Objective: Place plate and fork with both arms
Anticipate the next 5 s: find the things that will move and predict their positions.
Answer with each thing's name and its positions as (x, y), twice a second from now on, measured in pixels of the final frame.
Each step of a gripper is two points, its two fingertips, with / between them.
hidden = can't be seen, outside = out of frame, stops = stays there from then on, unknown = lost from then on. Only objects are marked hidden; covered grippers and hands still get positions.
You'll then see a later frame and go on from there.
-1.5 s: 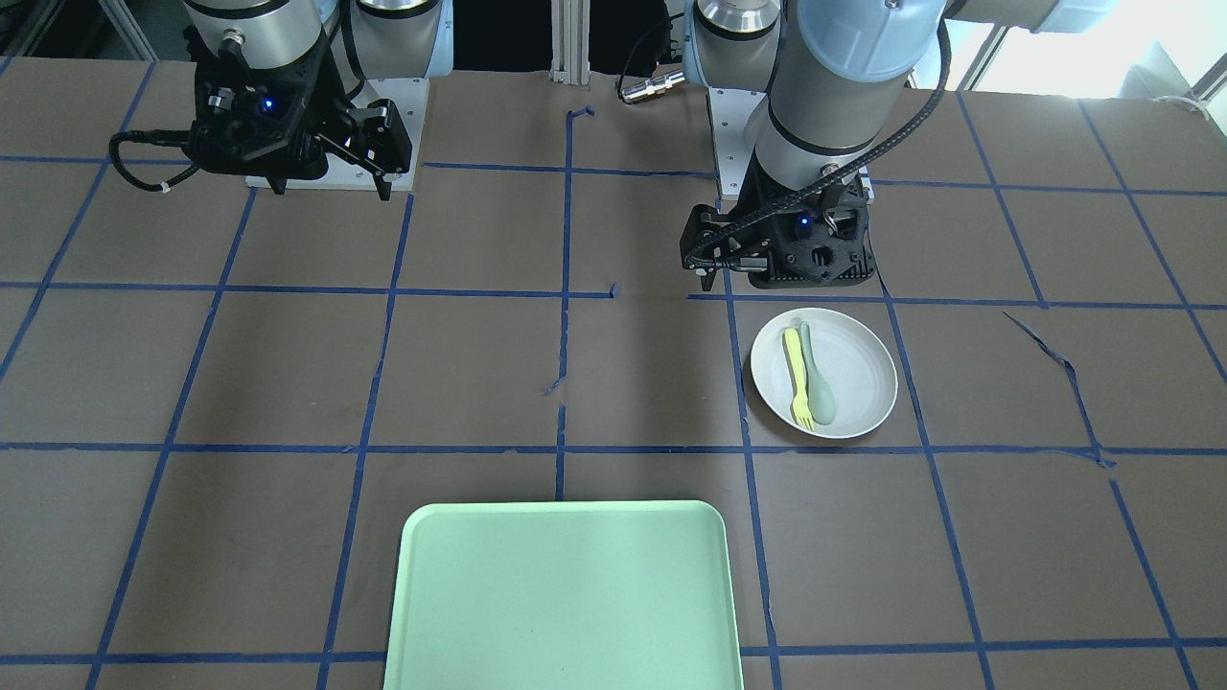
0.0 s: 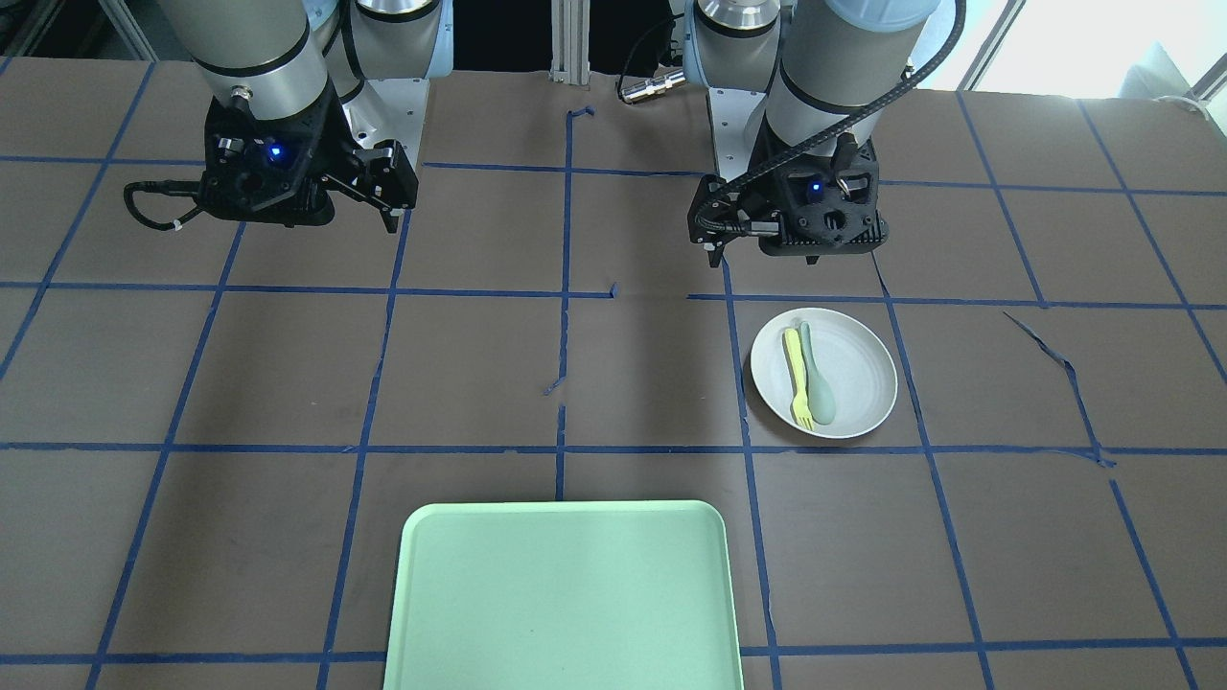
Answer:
white round plate: (822, 372) (822, 372) (822, 372) (822, 372) (822, 372) (822, 372) (825, 372) (827, 372) (830, 377) (835, 391) (766, 447)
yellow plastic fork: (798, 378) (798, 378) (798, 378) (798, 378) (798, 378) (798, 378) (800, 378) (802, 378) (805, 384) (808, 398) (739, 454)
pale green spoon: (815, 374) (815, 374) (815, 374) (815, 374) (815, 374) (815, 374) (817, 374) (819, 374) (822, 379) (827, 391) (761, 445)
robot's left gripper: (803, 259)/(716, 263) (799, 266)/(712, 270) (798, 269)/(712, 274) (809, 273)/(723, 279) (906, 315)/(829, 319) (954, 362)/(890, 356) (923, 377)/(874, 369) (900, 379)/(877, 375) (892, 379)/(889, 378) (910, 381)/(908, 381) (816, 461)/(814, 461)
robot's right gripper: (392, 228)/(299, 222) (393, 229)/(300, 223) (391, 229)/(298, 223) (390, 233)/(297, 226) (393, 242)/(301, 236) (396, 255)/(306, 247) stops

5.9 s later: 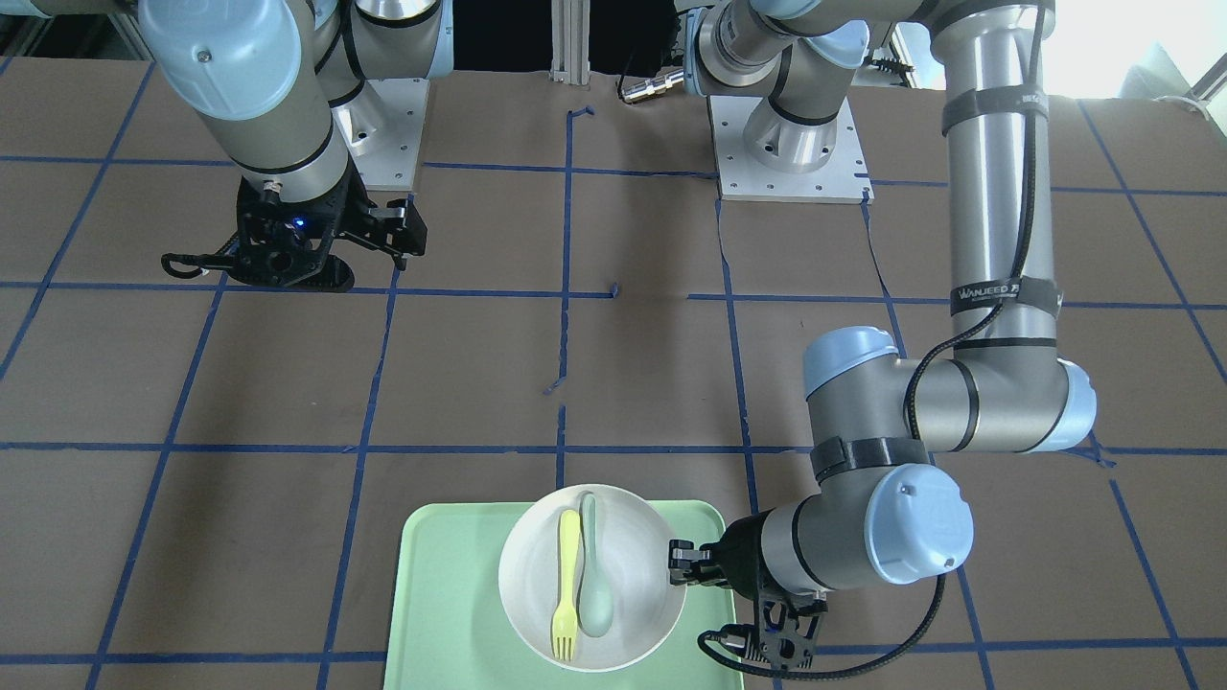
white round plate: (592, 577) (582, 581) (573, 586) (563, 590) stops
yellow plastic fork: (566, 583) (557, 586) (548, 590) (540, 594) stops
pale green spoon: (594, 569) (584, 573) (575, 577) stops
robot's left gripper: (667, 585)/(663, 584) (651, 589)/(648, 589) (667, 591)/(632, 586) (778, 548)/(703, 536) (832, 497)/(759, 483) stops
robot's right gripper: (402, 265)/(315, 257) (402, 266)/(315, 259) (402, 279)/(314, 272) (406, 395)/(322, 389) (462, 518)/(401, 518) (511, 572)/(467, 572) (537, 577)/(495, 578) (548, 579)/(507, 579) (555, 582)/(514, 582) (550, 589)/(505, 588) (548, 588)/(503, 587)

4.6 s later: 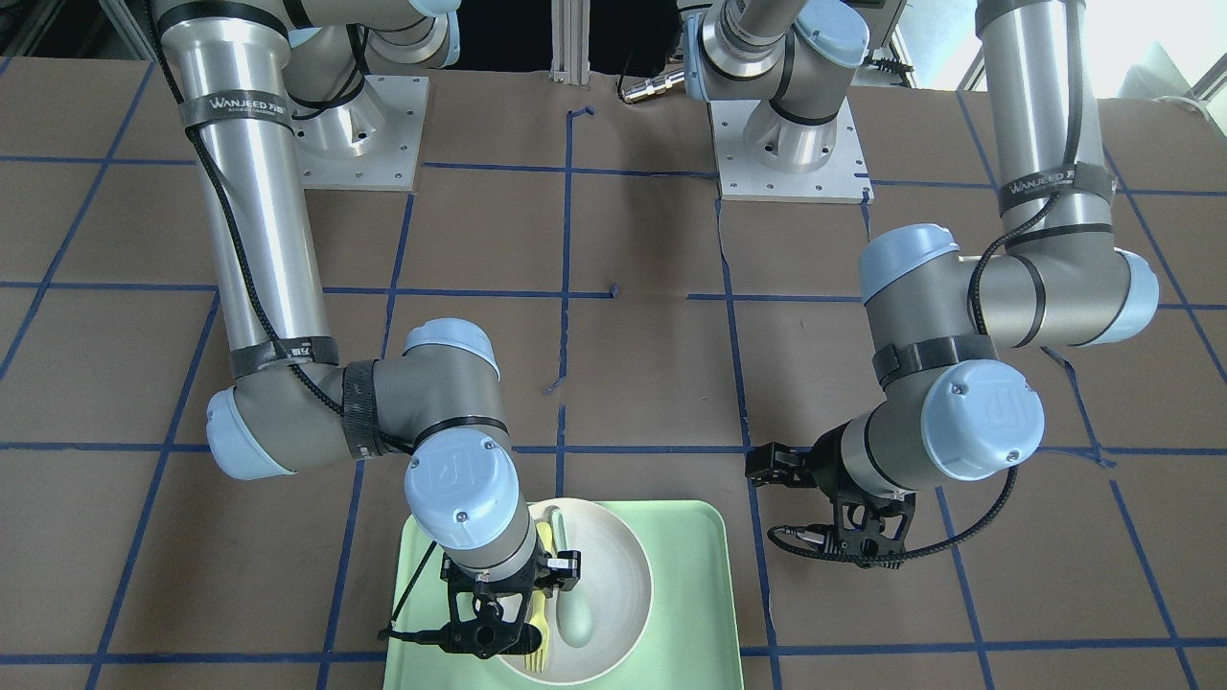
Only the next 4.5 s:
yellow plastic fork: (539, 594) (539, 594) (528, 593) (496, 599) (456, 608) (416, 617) (428, 619) (444, 620) stops
robot's left gripper: (829, 493)/(757, 478) (829, 492)/(758, 478) (830, 492)/(759, 478) (832, 493)/(760, 478) (833, 493)/(761, 478) (833, 492)/(760, 477) (832, 492)/(760, 477) (834, 491)/(761, 476) (834, 452)/(754, 442) (861, 351)/(774, 352)
robot's right gripper: (548, 589)/(503, 589) (549, 587)/(504, 586) (542, 587)/(514, 586) (531, 587)/(524, 586) (486, 599)/(479, 598) (423, 613)/(416, 613) (443, 614)/(435, 615) (453, 586)/(396, 594) (396, 475)/(306, 481) (359, 327)/(262, 327)

